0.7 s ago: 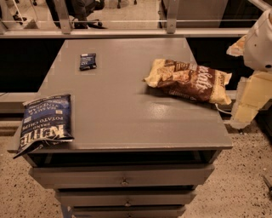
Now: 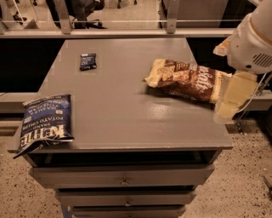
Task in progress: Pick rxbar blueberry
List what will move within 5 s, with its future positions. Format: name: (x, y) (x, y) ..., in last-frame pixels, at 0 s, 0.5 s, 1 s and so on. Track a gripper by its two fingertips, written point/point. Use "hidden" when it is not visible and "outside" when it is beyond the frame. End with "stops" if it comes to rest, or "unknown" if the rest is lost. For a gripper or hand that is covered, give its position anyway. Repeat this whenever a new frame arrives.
small blue snack bar: (88, 62) (88, 62) (88, 62) (88, 62) (88, 62) (88, 62) (88, 62) (88, 62) (87, 62) (86, 63) (86, 56)
robot gripper: (221, 121)/(215, 52) (172, 101)/(179, 44) (139, 84)/(155, 37) (134, 81)/(152, 36) (117, 77)/(137, 37) (94, 71)/(116, 38) (72, 65)/(94, 39) (68, 69)/(90, 45) (70, 70)/(85, 53) (72, 69)/(79, 60) (73, 58)/(78, 51)

